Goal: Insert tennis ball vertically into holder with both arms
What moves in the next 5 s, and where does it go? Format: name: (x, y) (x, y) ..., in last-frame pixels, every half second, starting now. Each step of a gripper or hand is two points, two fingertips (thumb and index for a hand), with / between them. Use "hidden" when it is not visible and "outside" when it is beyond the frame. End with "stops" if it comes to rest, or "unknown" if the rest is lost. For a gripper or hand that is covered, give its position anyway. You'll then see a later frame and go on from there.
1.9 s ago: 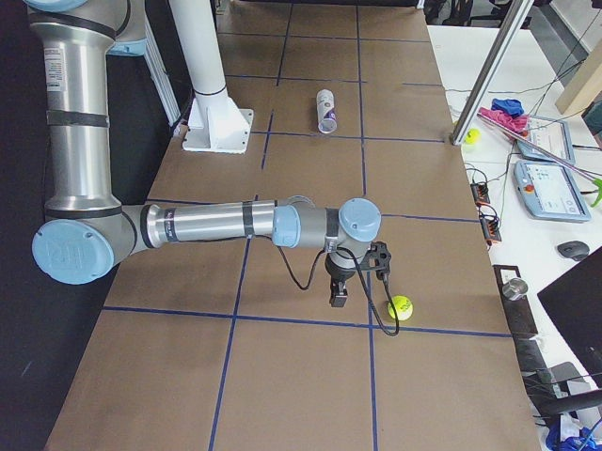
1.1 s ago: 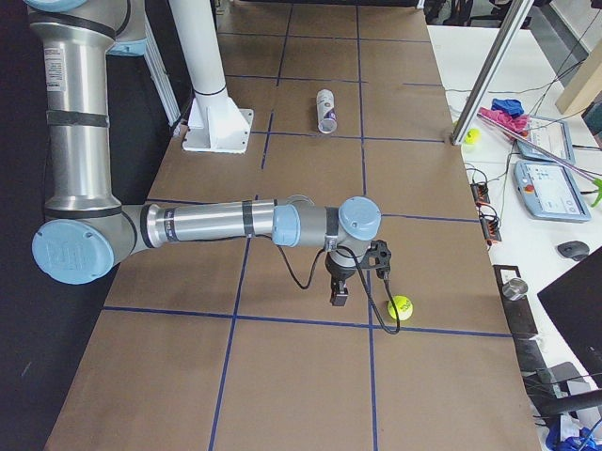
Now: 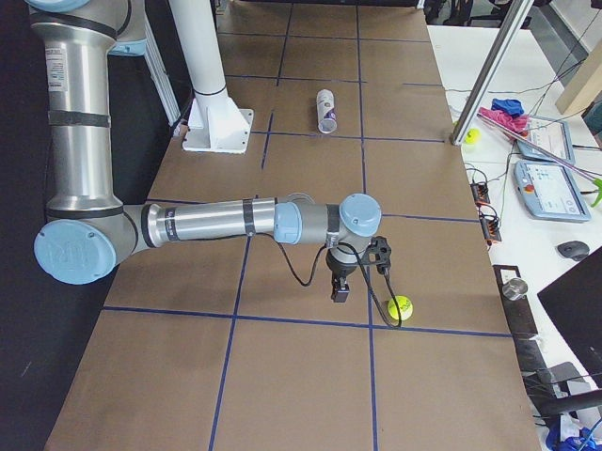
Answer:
robot's left gripper: outside/(341, 5) (342, 1)/(340, 8) (347, 18)/(341, 25) (352, 38)/(342, 43) (350, 61)/(335, 66) (344, 81)/(327, 86) (345, 95)/(325, 99) (346, 105)/(325, 109) (344, 111)/(323, 114) (337, 115)/(316, 117) (335, 118)/(315, 120)

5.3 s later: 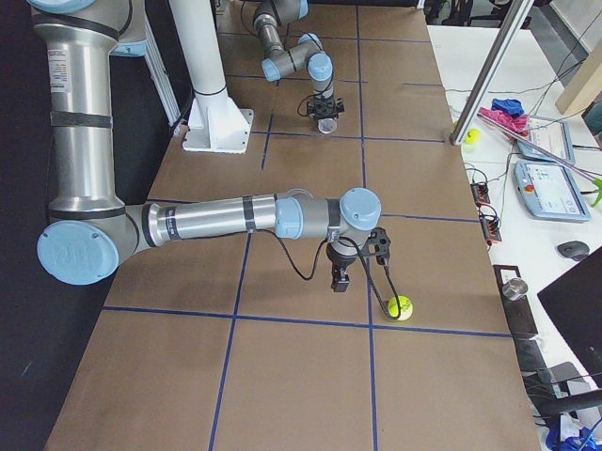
tennis ball can: (326, 111) (325, 112) (327, 111) (330, 110) (334, 108) (339, 106) (345, 102) stops
robot's left gripper: (335, 119)/(315, 121) (334, 122)/(314, 124) (334, 124)/(315, 126) (335, 124)/(320, 126) (340, 116)/(328, 119) (355, 110)/(343, 116) (360, 100)/(349, 106) (357, 94)/(345, 98) stops
robot's right gripper: (332, 256)/(335, 286) (332, 255)/(335, 285) (332, 255)/(335, 285) (332, 251)/(335, 282) (332, 251)/(335, 281) (332, 249)/(335, 279) (336, 234)/(342, 264) (349, 199)/(357, 226) (366, 178)/(372, 202) (376, 182)/(378, 205) (369, 199)/(372, 219)

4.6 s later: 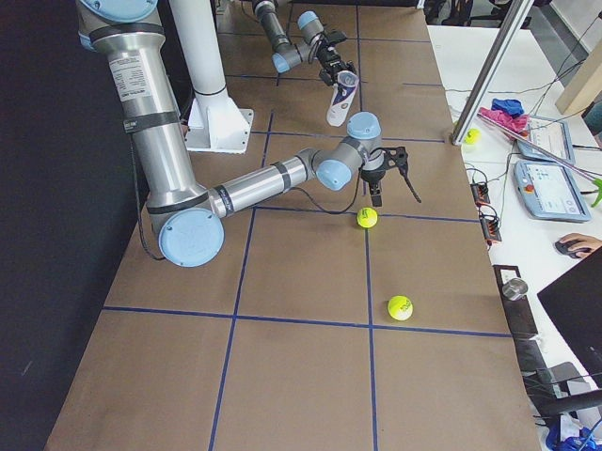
yellow tennis ball: (367, 218) (367, 218) (367, 218) (367, 218) (367, 218) (367, 216) (372, 197) (369, 168) (353, 117) (337, 66) (335, 64)
human hand: (570, 252)/(558, 243) (570, 252)/(558, 243) (570, 252)/(558, 243) (570, 252)/(558, 243) (570, 252)/(558, 243) (570, 252)/(558, 243) (570, 252)/(558, 243) (573, 251)/(560, 242) (580, 247)/(568, 238) (588, 244)/(575, 234) outside
robot's right gripper: (375, 184)/(378, 206) (368, 200)/(371, 220) (363, 206)/(366, 225) (362, 208)/(366, 227) (364, 209)/(369, 228) (363, 209)/(367, 227) (365, 210)/(368, 224) (368, 156)/(372, 170) (353, 89)/(354, 105) (335, 56)/(334, 72) (333, 59)/(331, 74)

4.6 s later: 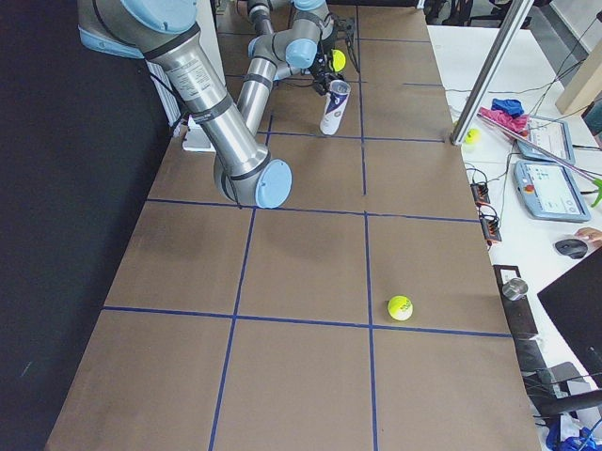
tennis ball can: (335, 107) (334, 107) (333, 107) (332, 107) (331, 108) (330, 108) (328, 108) (326, 109) (324, 110) (321, 112) (319, 115)
yellow tennis ball: (335, 60) (335, 64) (335, 68) (335, 72) (334, 77) (333, 82) (333, 85) hidden hidden hidden hidden
robot's left gripper: (346, 98)/(335, 103) (346, 97)/(333, 102) (344, 96)/(332, 101) (343, 96)/(329, 101) (343, 96)/(329, 101) (341, 97)/(327, 101) (341, 96)/(327, 101) (340, 96)/(326, 101) (336, 98)/(322, 103) (332, 101)/(316, 107) (331, 102)/(315, 108)
robot's right gripper: (334, 56)/(333, 72) (333, 60)/(331, 75) (334, 66)/(332, 81) (335, 68)/(332, 82) (336, 70)/(334, 84) (337, 71)/(334, 86) (335, 68)/(332, 88) (341, 80)/(340, 99) (367, 118)/(372, 136) (373, 151)/(383, 167) (392, 197)/(406, 216)

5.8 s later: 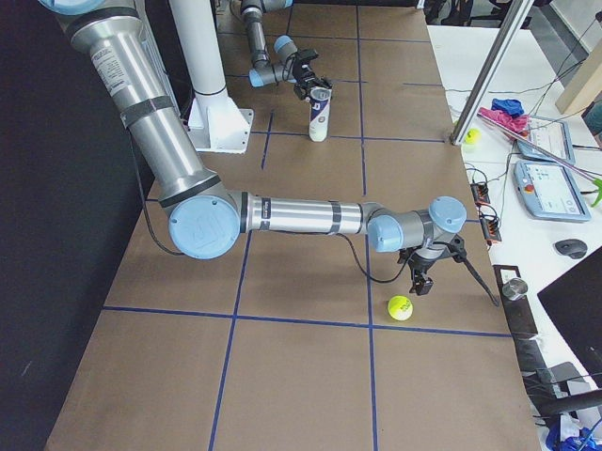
yellow tennis ball: (400, 308) (400, 308) (400, 308) (400, 308) (398, 299) (383, 234) (368, 170) (354, 120) (340, 101) (326, 81) hidden
robot's right gripper: (401, 264)/(412, 291) (398, 282)/(411, 308) (393, 285)/(406, 310) (394, 290)/(408, 315) (393, 295)/(408, 319) (395, 295)/(406, 312) (393, 207)/(401, 224) (345, 96)/(344, 111) (326, 71)/(324, 84) (325, 75)/(323, 88) (325, 77)/(323, 90)

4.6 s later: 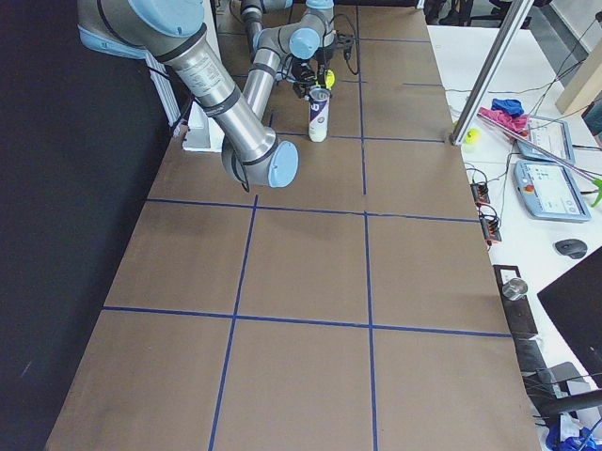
robot's left gripper: (330, 99)/(313, 105) (330, 99)/(313, 105) (330, 99)/(313, 105) (333, 90)/(314, 97) (333, 77)/(314, 82) (346, 67)/(329, 74) (361, 64)/(349, 74) (370, 61)/(361, 72) (375, 48)/(368, 57) (373, 27)/(367, 35) (365, 3)/(360, 12)
robot's right gripper: (325, 76)/(323, 88) (325, 77)/(323, 90) (323, 75)/(320, 93) (337, 73)/(334, 92) (355, 80)/(353, 100) (374, 117)/(378, 137) (388, 148)/(395, 169) (396, 179)/(406, 202) (399, 208)/(412, 233) (400, 248)/(412, 276) (396, 266)/(407, 297)

